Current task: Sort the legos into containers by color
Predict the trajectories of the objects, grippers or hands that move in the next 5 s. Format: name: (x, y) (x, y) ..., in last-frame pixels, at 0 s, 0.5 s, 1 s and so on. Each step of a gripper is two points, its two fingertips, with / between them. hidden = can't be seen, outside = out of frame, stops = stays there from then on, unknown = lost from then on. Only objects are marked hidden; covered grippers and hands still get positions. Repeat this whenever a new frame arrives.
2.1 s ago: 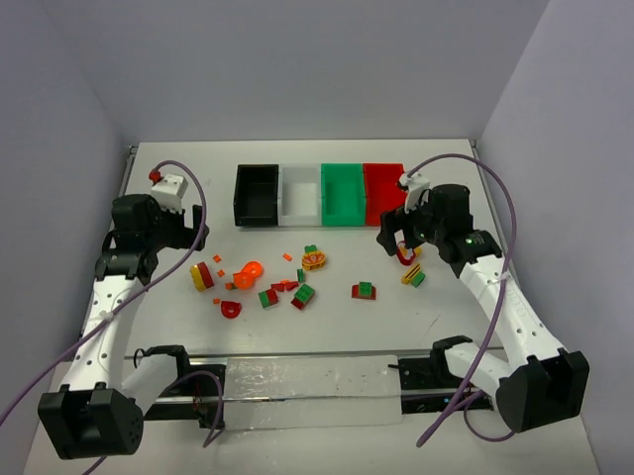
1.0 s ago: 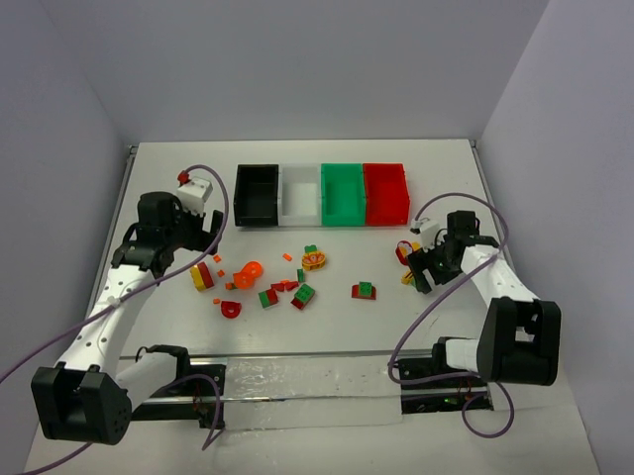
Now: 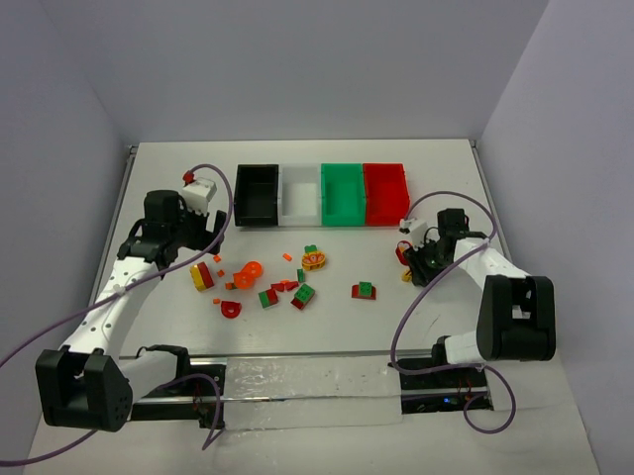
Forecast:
yellow brick with black stripes: (410, 272) (407, 255) (347, 237) (314, 246) (305, 248) (302, 251) (300, 250) (300, 250) (283, 242) (256, 214) (246, 192)
small green brick: hidden hidden (354, 240) (321, 248) (314, 249) hidden hidden hidden (317, 253) hidden hidden
robot's left gripper: (192, 226)/(223, 237) (195, 225)/(225, 235) (248, 215)/(266, 223) (278, 232)/(291, 234) (291, 238)/(302, 240) (297, 245)/(305, 244) (300, 245)/(306, 245) (302, 246)/(305, 245) (279, 235)/(282, 234) (251, 214)/(258, 215) (239, 188)/(248, 189)
robot's right gripper: (413, 282)/(422, 275) (411, 266)/(419, 259) (354, 249)/(360, 237) (325, 259)/(329, 246) (315, 259)/(318, 246) (313, 260)/(316, 247) (310, 259)/(314, 246) (311, 258)/(315, 245) (316, 259)/(319, 245) (346, 239)/(352, 228) (342, 208)/(350, 199)

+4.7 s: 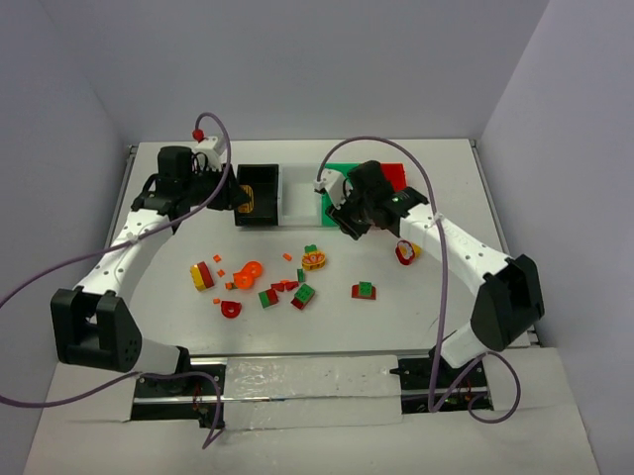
yellow brick with black stripes: (246, 199) (247, 189) (255, 183) (262, 188) (265, 193) (265, 193) (265, 193) (265, 193) (265, 193) (265, 193) hidden
flat red brick: (364, 293) (364, 293) (364, 293) (364, 293) (364, 293) (364, 293) (364, 293) (364, 292) (365, 290) (331, 249) (318, 252)
square green brick: (366, 289) (366, 289) (366, 289) (366, 289) (366, 289) (366, 289) (366, 289) (366, 288) (366, 286) (336, 245) (326, 247)
robot's left gripper: (240, 196)/(249, 197) (244, 187)/(253, 188) (251, 178)/(260, 179) (248, 173)/(265, 175) (241, 168)/(266, 175) (246, 196)/(268, 207) (245, 204)/(268, 214) (245, 205)/(267, 215) (245, 205)/(267, 215) (265, 220)/(280, 230) (297, 229)/(303, 246)
robot's right gripper: (344, 230)/(350, 220) (343, 199)/(351, 191) (343, 197)/(351, 189) (336, 193)/(352, 178) (352, 206)/(368, 187) (365, 290)/(374, 266) (363, 293)/(371, 269) (362, 296)/(368, 276) (365, 290)/(368, 282) (338, 247)/(342, 237) (326, 254)/(328, 245)

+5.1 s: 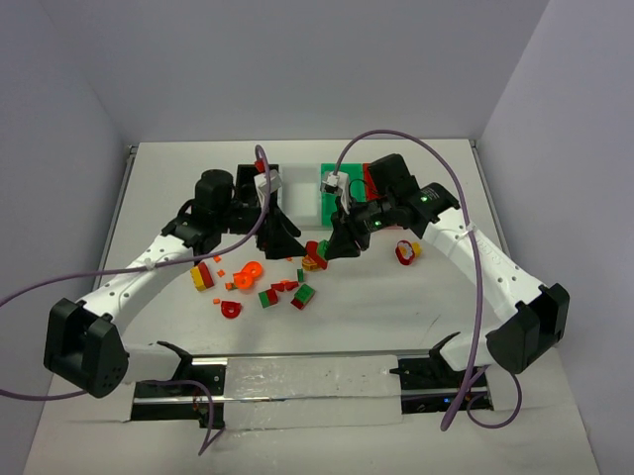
flat red brick: (316, 254) (315, 257) (311, 254) (304, 248) (304, 235) (315, 213) (351, 191) (374, 183) stops
square green brick: (324, 249) (322, 251) (322, 251) hidden hidden (352, 194) stops
robot's left gripper: (301, 233)/(307, 250) (310, 244)/(312, 255) (310, 253)/(310, 260) (298, 261)/(301, 268) (290, 233)/(297, 239) (297, 213)/(304, 219) (352, 182)/(360, 188) (373, 170)/(386, 178) (370, 166)/(387, 180) (303, 152)/(315, 167) (289, 166)/(301, 178)
robot's right gripper: (325, 255)/(327, 246) (324, 257)/(325, 249) (331, 249)/(332, 241) (348, 199)/(355, 194) (339, 176)/(347, 172) (330, 178)/(352, 169) (417, 166)/(451, 159) (420, 225)/(451, 217) (423, 254)/(441, 233) (419, 263)/(420, 237) (416, 264)/(414, 240)

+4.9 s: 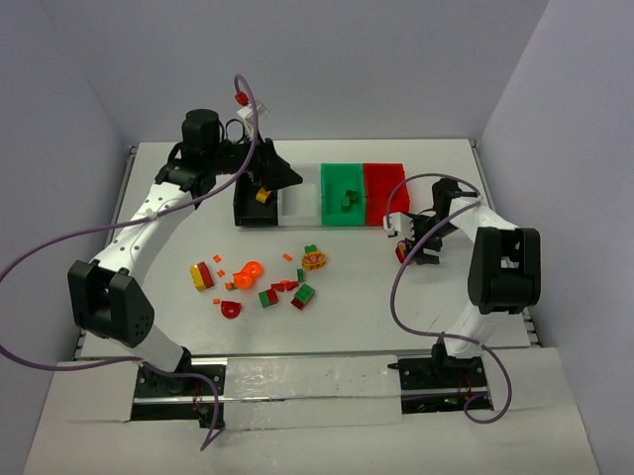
rounded red and white piece: (405, 252) (400, 252) (336, 242) (322, 246) (310, 248) (310, 248) (312, 222) (365, 179) hidden (379, 202) hidden
small yellow brick: hidden hidden (342, 240) hidden hidden (318, 247) hidden hidden (419, 233) (402, 213) (316, 185)
robot's left gripper: (290, 166)/(302, 178) (285, 175)/(297, 185) (282, 220)/(293, 225) (303, 239)/(312, 243) (306, 239)/(315, 242) (313, 239)/(317, 239) (297, 223)/(302, 224) (366, 167)/(375, 172) (370, 168)/(379, 173) (350, 159)/(374, 168) (175, 130)/(208, 130)
robot's right gripper: (417, 263)/(415, 238) (411, 258)/(409, 247) (356, 246)/(356, 233) (326, 252)/(327, 239) (326, 254)/(327, 240) (326, 253)/(327, 239) (375, 241)/(379, 229) (422, 235)/(432, 227) (419, 237)/(430, 230) (409, 214)/(420, 208) (315, 187)/(323, 179)

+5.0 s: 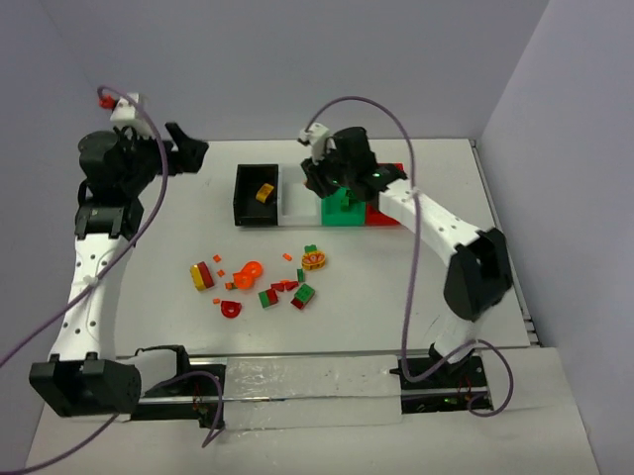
small yellow brick: (309, 183) hidden hidden (249, 208) stops
long yellow brick: (197, 278) (197, 278) (197, 278) (197, 278) (197, 278) (197, 277) (197, 270) (200, 251) (215, 245) (226, 242) (228, 241)
long red brick: (205, 275) (205, 275) (205, 275) (205, 275) (205, 275) (205, 274) (205, 267) (208, 248) (224, 242) (235, 239) (237, 238)
robot's left gripper: (174, 142)/(206, 142) (160, 217)/(188, 213) (167, 254)/(191, 267) (182, 265)/(196, 288) (189, 264)/(200, 288) (193, 265)/(204, 288) (194, 266)/(202, 286) (192, 241)/(203, 263) (215, 231)/(225, 256) (224, 229)/(234, 255) (225, 228)/(235, 253)
robot's right gripper: (307, 185)/(315, 177) (249, 184)/(256, 177) (243, 195)/(263, 178) (247, 201)/(268, 183) (259, 182)/(281, 164) (262, 189)/(283, 172) (264, 198)/(285, 181) (258, 219)/(276, 209) (242, 231)/(254, 225) (233, 239)/(245, 231) (233, 241)/(241, 237)

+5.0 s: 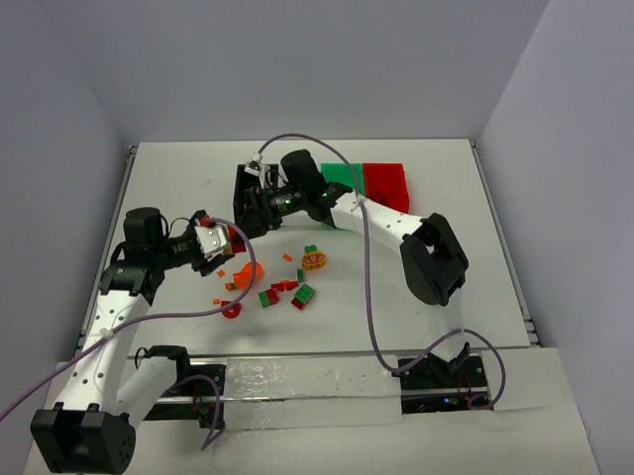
long yellow brick: (228, 241) (228, 241) (229, 244) (231, 246) (232, 246) hidden hidden (246, 181) (249, 184) (252, 189) (252, 190)
long red brick: (237, 238) (237, 238) (238, 241) (241, 242) (241, 243) (265, 228) (305, 205) (352, 187) (365, 192) (379, 194) (387, 177)
robot's left gripper: (225, 228)/(235, 253) (224, 225)/(235, 252) (224, 224)/(236, 259) (230, 229)/(239, 262) (231, 232)/(239, 258) (231, 234)/(238, 260) (231, 231)/(239, 255) (250, 175)/(258, 196) (252, 171)/(257, 192) (246, 167)/(253, 194) (221, 145)/(246, 171)
robot's right gripper: (233, 241)/(241, 237) (233, 239)/(236, 237) (235, 244)/(238, 242) (236, 245)/(240, 243) (237, 245)/(241, 243) (246, 240)/(250, 238) (297, 210)/(302, 209) (352, 187)/(358, 186) (364, 192)/(370, 193) (376, 190)/(384, 190) (391, 170)/(400, 170)

